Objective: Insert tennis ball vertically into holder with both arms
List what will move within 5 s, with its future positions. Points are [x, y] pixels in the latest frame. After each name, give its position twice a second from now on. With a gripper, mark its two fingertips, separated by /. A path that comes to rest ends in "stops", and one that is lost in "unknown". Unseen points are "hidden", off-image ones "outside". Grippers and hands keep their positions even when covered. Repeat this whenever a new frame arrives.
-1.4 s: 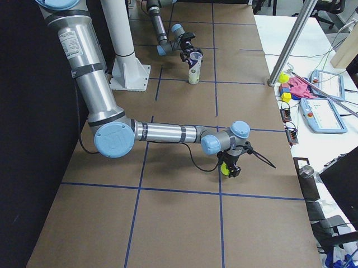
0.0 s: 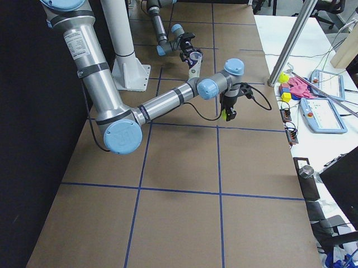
yellow tennis ball: [227, 114] [214, 80] [207, 64] [202, 57] [197, 50] [196, 57] [195, 66] [194, 73] stops
robot's right gripper: [223, 110]/[227, 118] [213, 77]/[214, 85] [201, 58]/[201, 65] [198, 49]/[197, 56] [194, 48]/[194, 55] [194, 48]/[193, 54] [195, 47]/[194, 54] [195, 45]/[194, 55] [195, 45]/[194, 55] [196, 45]/[195, 55] [201, 49]/[201, 59]

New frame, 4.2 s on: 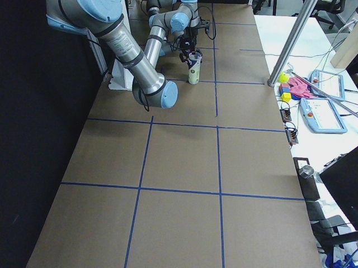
robot's left gripper: [202, 65]/[191, 68] [202, 63]/[191, 67] [202, 60]/[190, 64] [203, 56]/[190, 59] [211, 48]/[199, 52] [222, 39]/[211, 45] [230, 33]/[222, 39] [239, 18]/[233, 24] [231, 5]/[227, 10] outside/[215, 1] outside
robot's right gripper: [195, 45]/[194, 54] [198, 47]/[198, 56] [204, 52]/[205, 62] [209, 59]/[211, 69] [216, 74]/[220, 85] [219, 95]/[226, 106] [218, 116]/[227, 129] [210, 134]/[219, 150] [202, 147]/[211, 163] [198, 164]/[205, 182] [193, 171]/[198, 189]

